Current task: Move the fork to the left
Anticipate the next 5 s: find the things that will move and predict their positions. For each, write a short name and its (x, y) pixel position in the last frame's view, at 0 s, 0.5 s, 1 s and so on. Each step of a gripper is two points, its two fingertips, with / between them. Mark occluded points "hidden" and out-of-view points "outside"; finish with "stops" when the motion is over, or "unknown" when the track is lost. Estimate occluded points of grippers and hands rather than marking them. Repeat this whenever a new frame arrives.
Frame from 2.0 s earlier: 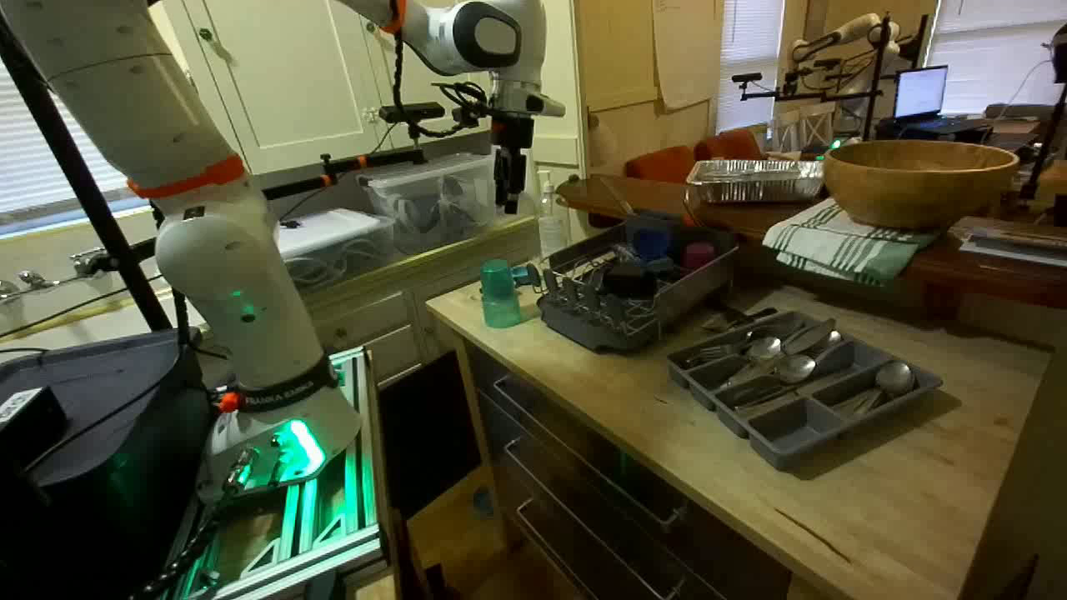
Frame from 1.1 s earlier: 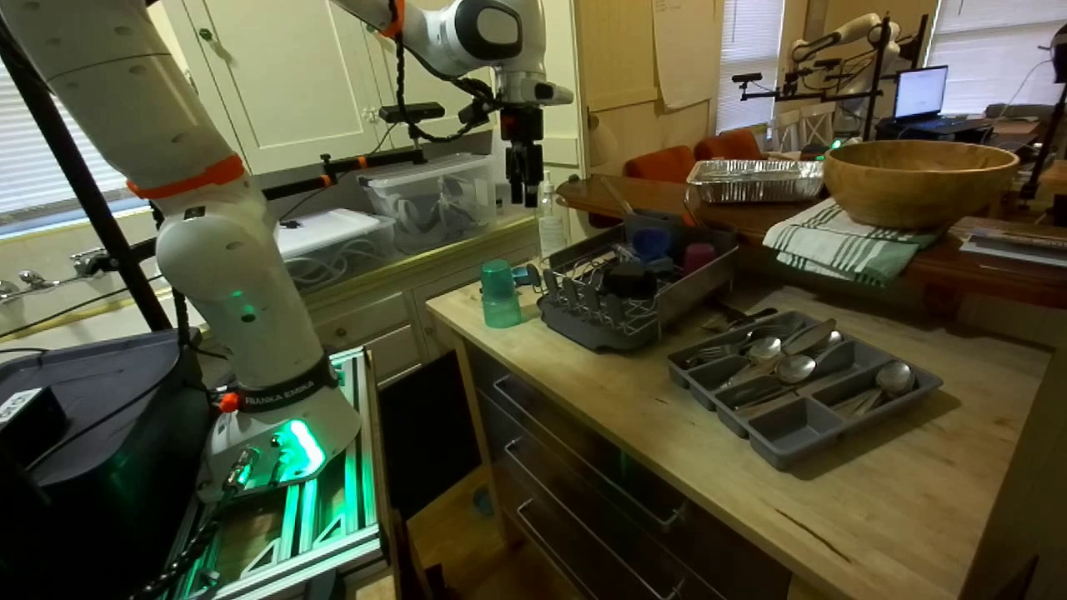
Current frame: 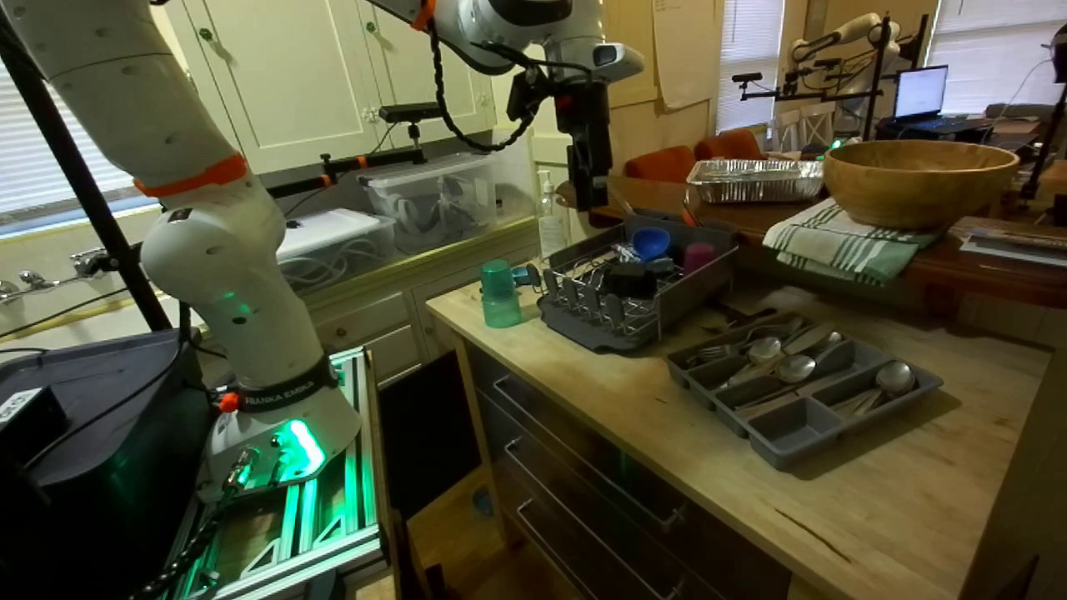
gripper: (601, 206)/(585, 212) (666, 272)/(634, 259) (692, 284)/(653, 268) (699, 294)/(661, 277) (730, 326)/(696, 307) (741, 325)/(705, 307) (766, 344)/(727, 326) (777, 365)/(738, 346) (772, 362)/(734, 343) (762, 374)/(726, 357) (756, 373)/(719, 360)

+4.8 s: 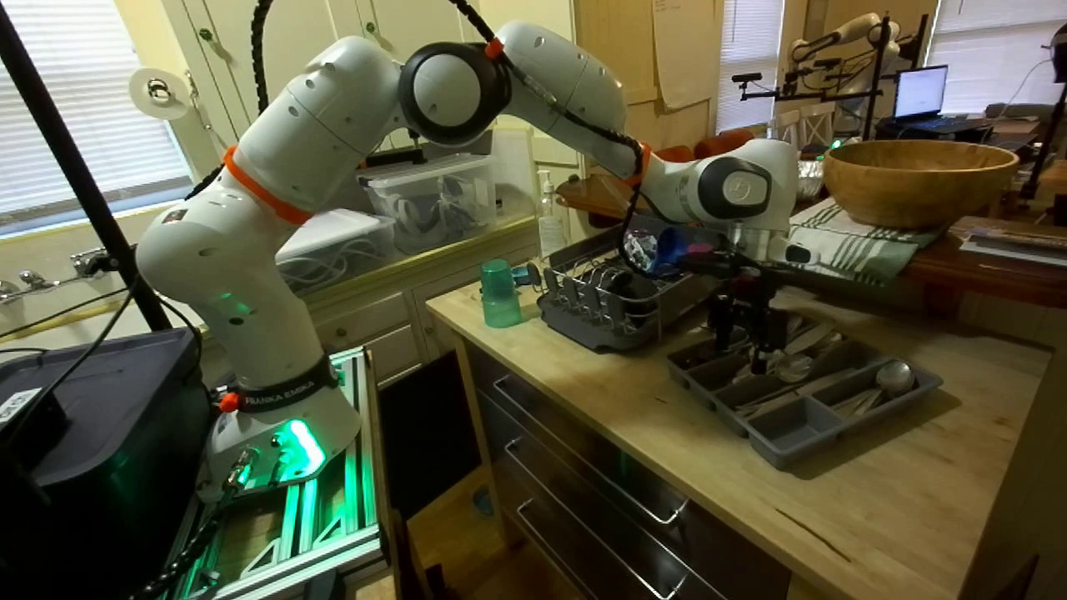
metal fork: (742, 347) (742, 347) (744, 347) (746, 340) (743, 326) (735, 300) (726, 274) (702, 237) (697, 211) (696, 196) (700, 193)
gripper: (758, 374)/(722, 359) (752, 371)/(718, 361) (743, 362)/(729, 358) (742, 351)/(739, 350) (744, 331)/(742, 330) (736, 284)/(734, 283) (723, 283)/(720, 282) (697, 246)/(695, 246) (693, 199)/(691, 199) (695, 196)/(693, 196) (698, 190)/(696, 191)

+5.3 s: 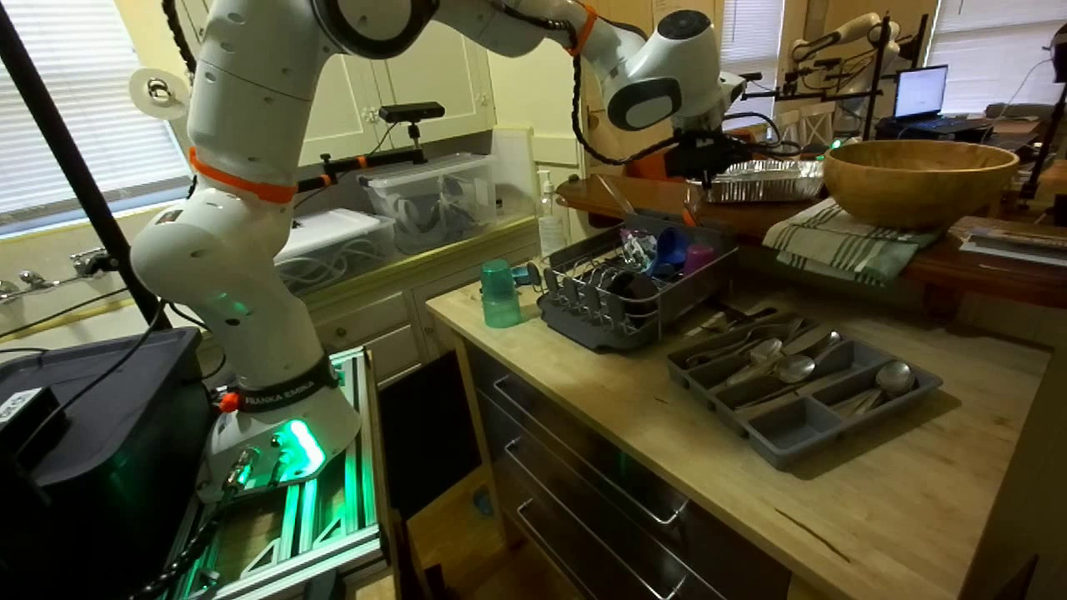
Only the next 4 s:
gripper: (708, 188)/(706, 188) (719, 193)/(717, 194) (710, 200)/(708, 200) (709, 199)/(708, 200) (710, 202)/(709, 202) (713, 208)/(707, 209) (724, 202)/(695, 211) (737, 195)/(697, 207) (742, 197)/(701, 211)

